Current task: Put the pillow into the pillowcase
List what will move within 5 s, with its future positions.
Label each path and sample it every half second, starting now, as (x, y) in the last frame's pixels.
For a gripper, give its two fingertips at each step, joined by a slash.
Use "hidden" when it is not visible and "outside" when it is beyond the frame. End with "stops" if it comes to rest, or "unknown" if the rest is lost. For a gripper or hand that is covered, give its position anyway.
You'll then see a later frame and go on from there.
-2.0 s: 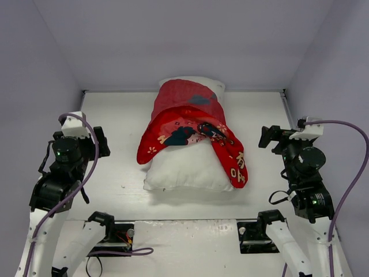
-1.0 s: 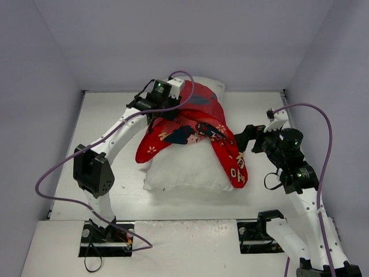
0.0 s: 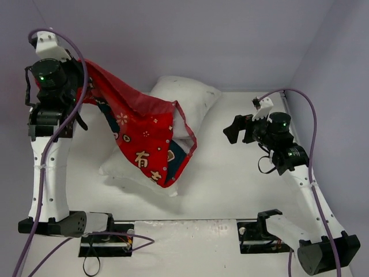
white pillow: (162, 137) (162, 137) (162, 137) (161, 135) (198, 131) (227, 132) (220, 138) (214, 144) stops
red patterned pillowcase: (140, 123) (141, 131) (141, 139) (141, 139) (157, 129) (172, 125) (172, 131) (173, 137) (168, 131) (163, 125) (154, 123)
left gripper: (79, 65)/(82, 66) (115, 90)/(124, 90) (151, 114)/(166, 114) (148, 115)/(156, 115) (130, 103)/(133, 103) (120, 98)/(123, 99) (123, 108)/(126, 110) (127, 118)/(129, 120) (121, 106)/(124, 107) (114, 90)/(118, 91) (104, 93)/(108, 94)
right gripper: (229, 140)/(245, 142) (214, 129)/(229, 132) (199, 118)/(212, 123) (192, 114)/(199, 117) (221, 112)/(224, 115) (241, 121)/(245, 125) (230, 140)/(236, 145) (219, 158)/(228, 165) (213, 150)/(220, 155) (208, 138)/(212, 141) (198, 124)/(201, 127)

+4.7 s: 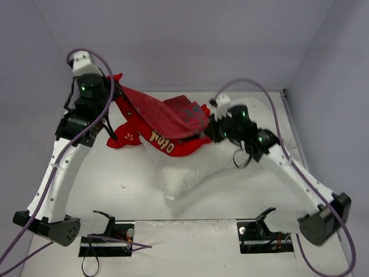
white pillow: (213, 145) (213, 145) (213, 145) (213, 145) (213, 145) (213, 145) (213, 145) (222, 147) (232, 149) (240, 151) (239, 151)
red patterned pillowcase: (161, 122) (149, 124) (136, 126) (124, 124) (118, 118) (125, 137) (126, 138) (124, 139) stops
left gripper: (112, 84)/(115, 85) (99, 99)/(102, 100) (86, 113)/(89, 114) (72, 120)/(76, 122) (72, 115)/(78, 116) (88, 141)/(101, 148) (96, 129)/(116, 143) (127, 119)/(146, 126) (156, 105)/(174, 108) (161, 99)/(178, 98) (120, 111)/(137, 111)
right gripper: (206, 133)/(209, 136) (193, 118)/(196, 121) (181, 103)/(183, 106) (170, 84)/(172, 87) (169, 78)/(174, 80) (182, 117)/(193, 115) (214, 118)/(226, 117) (226, 129)/(239, 129) (233, 138)/(247, 140) (232, 141)/(246, 141) (213, 133)/(226, 129)

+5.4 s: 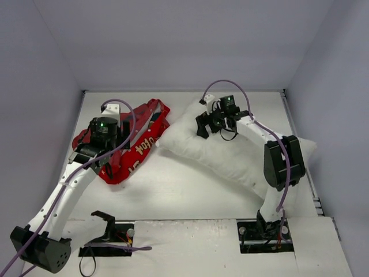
white pillow: (238, 151) (238, 153) (238, 160) (239, 161) (236, 163) (217, 168) (196, 174) (194, 173) (195, 164) (198, 156) (199, 154)
left gripper: (111, 123)/(127, 122) (117, 129)/(130, 128) (124, 132)/(135, 133) (125, 135)/(135, 136) (127, 136)/(133, 137) (123, 129)/(126, 129) (116, 124)/(118, 125) (113, 134)/(116, 134) (113, 140)/(116, 140) (117, 141)/(120, 142) (126, 139)/(128, 141)
right gripper: (201, 136)/(214, 132) (205, 134)/(208, 136) (209, 142)/(212, 144) (209, 144)/(212, 146) (206, 147)/(209, 149) (189, 152)/(192, 155) (170, 158)/(173, 160) (166, 157)/(169, 160) (166, 141)/(169, 143) (168, 128)/(171, 130) (168, 125)/(171, 127)

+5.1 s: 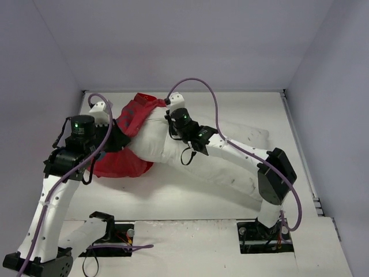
white pillow: (199, 154) (200, 154) (202, 164) (202, 168) (202, 168) (202, 168) (202, 168) (202, 168) (201, 168) (201, 166) (206, 164)
red patterned pillowcase: (126, 140) (125, 142) (133, 143) (127, 148) (129, 150) (130, 153) (132, 152) (133, 152) (133, 151) (134, 151) (139, 148)
left gripper: (127, 139)/(129, 141) (129, 138)/(132, 140) (153, 138)/(155, 140) (146, 157)/(149, 159) (151, 138)/(159, 140) (155, 120)/(168, 121) (160, 118)/(169, 120) (164, 118)/(168, 120) (173, 117)/(176, 118) (180, 113)/(182, 115) (187, 117)/(189, 119)
right gripper: (168, 125)/(171, 127) (164, 129)/(167, 132) (164, 137)/(167, 140) (162, 144)/(166, 146) (172, 143)/(181, 142) (182, 143)/(195, 138) (182, 140)/(192, 137) (182, 136)/(187, 137) (178, 135)/(181, 137) (179, 130)/(181, 132) (186, 129)/(188, 131)

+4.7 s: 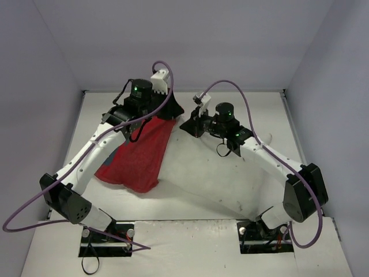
white pillow: (202, 165) (209, 163) (208, 162) (208, 162) (206, 159) (197, 154) (192, 153) (192, 157) (188, 167) (187, 170) (187, 170)
red patterned pillowcase: (136, 150) (142, 146) (143, 140) (143, 137) (143, 136) (136, 146) (134, 152) (137, 153) (137, 154) (134, 155) (133, 155)
left gripper: (180, 111)/(183, 113) (191, 121)/(193, 123) (166, 128)/(178, 130) (164, 146)/(177, 148) (171, 152)/(176, 155) (165, 156)/(173, 157) (158, 133)/(171, 134) (161, 118)/(174, 120) (171, 121)/(183, 124) (174, 129)/(185, 132) (177, 130)/(182, 131)
right gripper: (180, 126)/(183, 129) (190, 131)/(192, 133) (194, 136)/(206, 135) (199, 153)/(214, 149) (196, 147)/(202, 147) (184, 142)/(187, 145) (188, 130)/(199, 131) (194, 129)/(201, 131) (195, 139)/(198, 142) stops

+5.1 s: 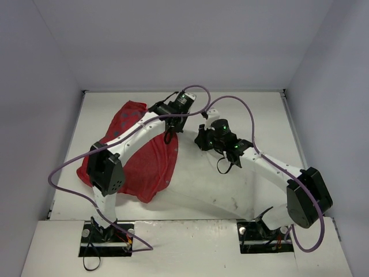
white pillow: (187, 170) (197, 163) stops
red patterned pillowcase: (133, 155) (146, 150) (149, 151) (148, 151) (149, 150) (150, 149) (150, 149) (150, 150) (151, 150) (155, 148) (153, 148)
left gripper: (178, 129)/(181, 130) (201, 125)/(204, 126) (177, 122)/(190, 125) (152, 111)/(163, 112) (157, 120)/(161, 121) (165, 120)/(168, 121) (167, 122)/(169, 122) (157, 119)/(167, 121) (160, 120)/(165, 121) (179, 118)/(184, 120) (176, 125)/(186, 128)
right gripper: (195, 141)/(198, 143) (201, 135)/(203, 137) stops

